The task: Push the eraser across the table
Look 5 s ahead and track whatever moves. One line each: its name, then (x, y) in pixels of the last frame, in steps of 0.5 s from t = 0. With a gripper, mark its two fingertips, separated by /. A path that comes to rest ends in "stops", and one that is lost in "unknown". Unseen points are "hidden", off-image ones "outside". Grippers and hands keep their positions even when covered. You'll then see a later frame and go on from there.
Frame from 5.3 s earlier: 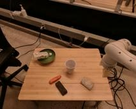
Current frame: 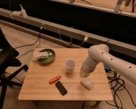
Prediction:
robot's right gripper: (83, 81)/(80, 73) (77, 80)/(75, 74) (75, 83)/(73, 78) (74, 84)/(72, 79) (74, 86)/(72, 81) (74, 87)/(72, 82) (72, 83)/(72, 82) (75, 86)/(72, 80) (74, 86)/(72, 80) (75, 88)/(73, 82) (76, 86)/(73, 81)

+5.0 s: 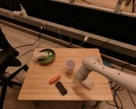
black rectangular eraser: (61, 88) (61, 88) (61, 88) (60, 88) (60, 87) (60, 87) stops
robot's right gripper: (76, 86)/(73, 81) (75, 87)/(73, 81) (75, 88)/(72, 83) (75, 89)/(72, 84) (74, 90)/(72, 86) (69, 87)/(69, 86) (64, 88)/(62, 85) (66, 89)/(63, 84) (66, 89)/(64, 84) (71, 89)/(68, 84) (69, 88)/(67, 85)

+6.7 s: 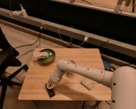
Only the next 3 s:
black rectangular eraser: (50, 90) (50, 90) (50, 90) (49, 90) (46, 91) (42, 92) (41, 93)
robot's right gripper: (49, 88)/(49, 88) (48, 88)/(48, 88) (54, 86)/(53, 86) (55, 87)/(55, 87) (52, 91)/(52, 90) (47, 93)/(46, 92) (43, 93)/(43, 92)

